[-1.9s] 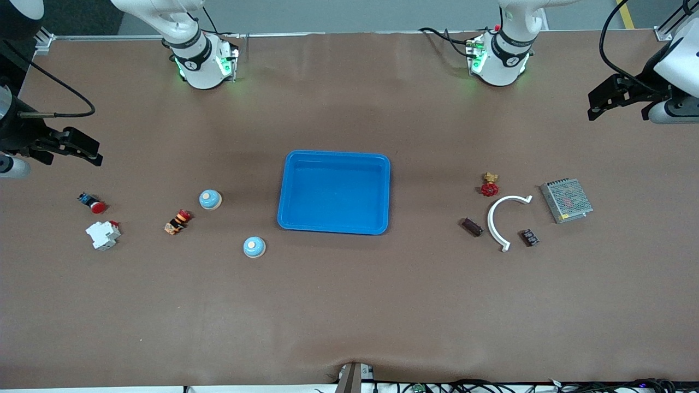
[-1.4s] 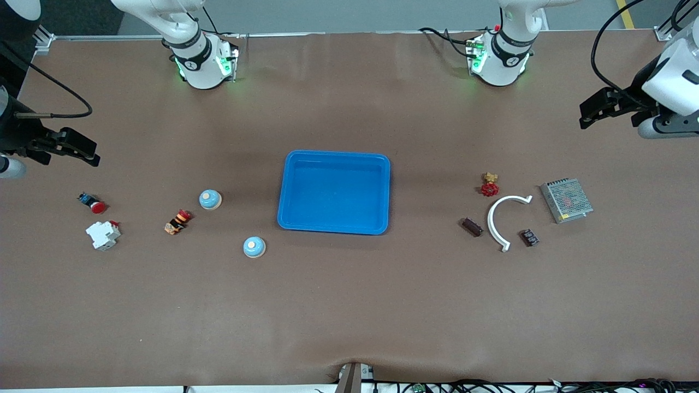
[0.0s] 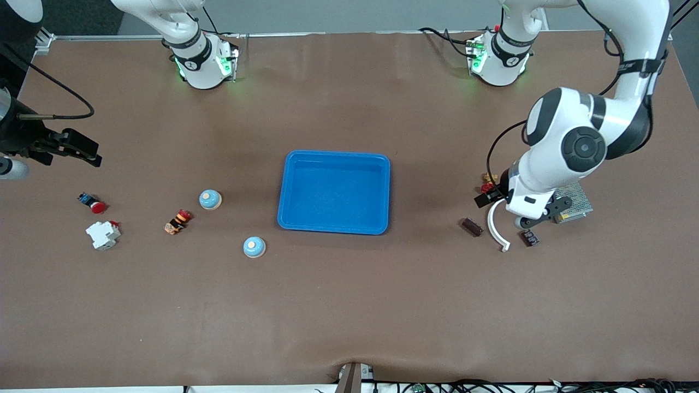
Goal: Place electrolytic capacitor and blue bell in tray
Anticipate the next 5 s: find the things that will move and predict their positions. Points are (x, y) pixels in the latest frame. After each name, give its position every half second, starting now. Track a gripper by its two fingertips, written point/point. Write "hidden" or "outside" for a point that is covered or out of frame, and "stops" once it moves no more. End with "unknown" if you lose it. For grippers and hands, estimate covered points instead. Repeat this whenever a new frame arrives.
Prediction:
blue bell: (210, 200) (210, 200) (210, 200) (210, 200) (210, 200) (210, 200) (210, 200) (210, 200) (216, 198) (228, 196) (250, 198)
dark cylindrical electrolytic capacitor: (472, 227) (472, 227) (472, 227) (472, 227) (471, 228) (470, 229) (453, 222) (422, 208) (405, 201) hidden hidden
robot's left gripper: (481, 202)/(509, 187) (478, 217)/(498, 198) (470, 228)/(484, 209) (469, 230)/(482, 213) (467, 233)/(477, 219) (468, 232)/(473, 225) (451, 224)/(456, 217) (421, 213)/(428, 206) (392, 201)/(399, 194) (368, 187)/(375, 181) (370, 185)/(376, 178)
robot's right gripper: (53, 162)/(99, 163) (57, 163)/(102, 164) (97, 187)/(135, 189) (142, 199)/(173, 202) (179, 199)/(208, 203) (190, 198)/(217, 201) (195, 198)/(221, 201) (198, 199)/(223, 202) (203, 200)/(222, 202) (210, 191)/(230, 195) (251, 188)/(270, 195)

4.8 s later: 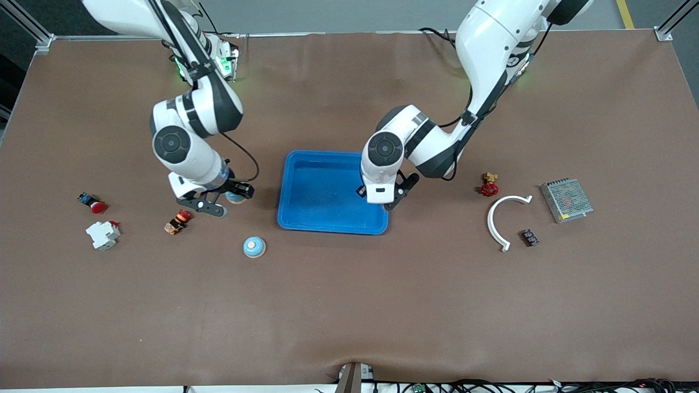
blue bell: (235, 194) (266, 203) (292, 208) (301, 207) stops
robot's left gripper: (370, 187)/(376, 180) (368, 182)/(373, 175) (363, 184)/(370, 176) (364, 205)/(380, 182) (406, 219)/(425, 195) (471, 229)/(493, 206) (512, 236)/(532, 213) (519, 244)/(539, 223) (522, 251)/(540, 232) (522, 249)/(537, 235) (523, 245)/(530, 238)
robot's right gripper: (228, 189)/(248, 195) (266, 193)/(285, 201) (285, 203)/(303, 212) (297, 197)/(314, 206) (294, 198)/(315, 209) (291, 200)/(316, 213) (249, 230)/(277, 237) (241, 243)/(269, 246) (234, 251)/(262, 254) (240, 249)/(268, 252) (247, 248)/(267, 250)

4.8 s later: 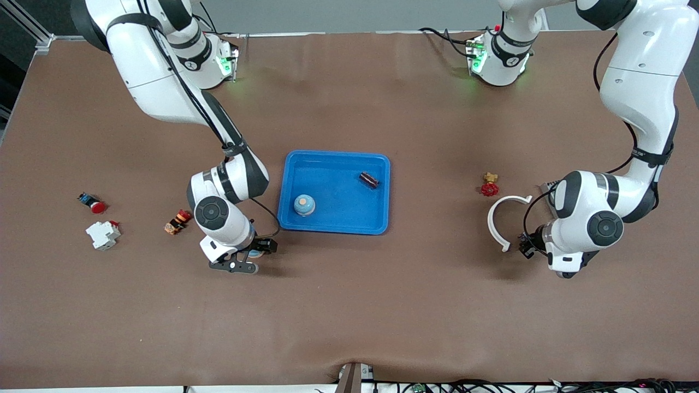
blue bell: (255, 248) (264, 230) (273, 212) (283, 194) (296, 179) (304, 174) stops
dark cylindrical electrolytic capacitor: (528, 240) (516, 236) (504, 232) (487, 226) (439, 211) (392, 204) (371, 202) (367, 205) stops
robot's left gripper: (523, 246)/(533, 237) (521, 245)/(528, 238) (518, 241)/(527, 234) (488, 230)/(497, 223) (437, 214)/(444, 206) (389, 206)/(396, 198) (368, 206)/(375, 199) (362, 209)/(370, 202) (360, 212)/(372, 201) (367, 237)/(388, 217) (419, 254)/(442, 232)
robot's right gripper: (241, 248)/(269, 251) (247, 246)/(266, 249) (247, 222)/(268, 226) (274, 190)/(294, 195) (289, 175)/(307, 180) (296, 171)/(314, 177) (296, 174)/(314, 179) (297, 177)/(314, 182) (294, 175)/(319, 183) (295, 172)/(321, 181) (278, 188)/(306, 197)

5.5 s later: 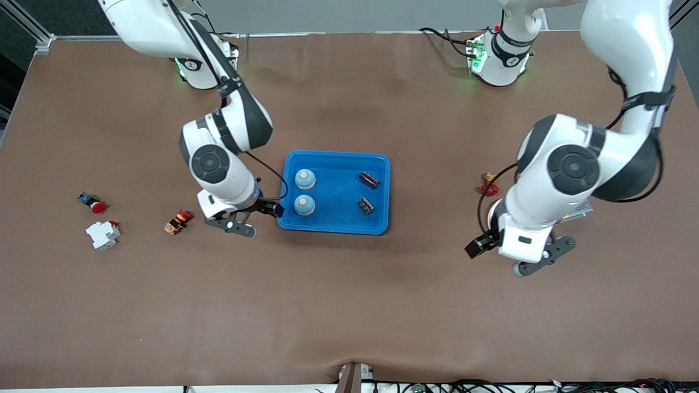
robot's left gripper: (473, 254)/(503, 236) (523, 232)/(561, 219) (548, 208)/(590, 197) (571, 187)/(616, 178) (574, 156)/(621, 151) (577, 136)/(625, 132) (581, 135)/(628, 130) (585, 135)/(632, 131) (601, 136)/(649, 132) stops
robot's right gripper: (247, 205)/(276, 214) (216, 216)/(246, 223) (172, 221)/(204, 225) (152, 222)/(184, 227) (143, 222)/(175, 227) (117, 216)/(151, 219) (86, 197)/(123, 200) (56, 179)/(94, 182) (39, 157)/(81, 159) (44, 151)/(88, 151) (47, 145)/(93, 143)

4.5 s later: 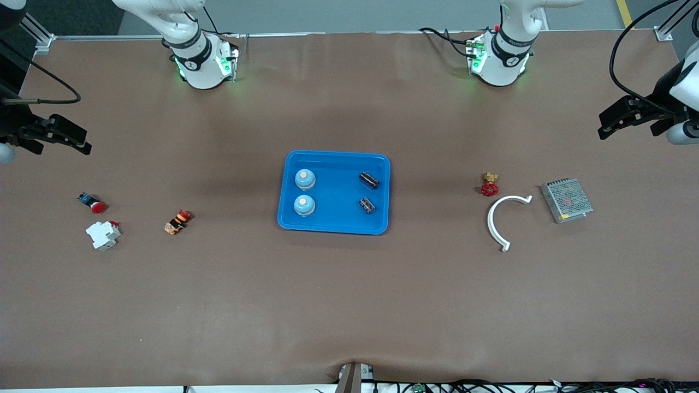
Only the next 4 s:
robot's left gripper: (602, 136)/(649, 132) (601, 136)/(649, 132) (602, 136)/(650, 133) (604, 136)/(652, 133) (603, 137)/(651, 134) (602, 136)/(651, 135) (601, 136)/(650, 135) (594, 136)/(641, 135) (582, 135)/(629, 134)
robot's right gripper: (44, 150)/(89, 150) (46, 144)/(93, 143) (41, 135)/(88, 134) (53, 135)/(100, 131) (59, 135)/(106, 130) (58, 135)/(105, 132) (54, 137)/(101, 135) (49, 140)/(97, 140) (48, 141)/(96, 141)

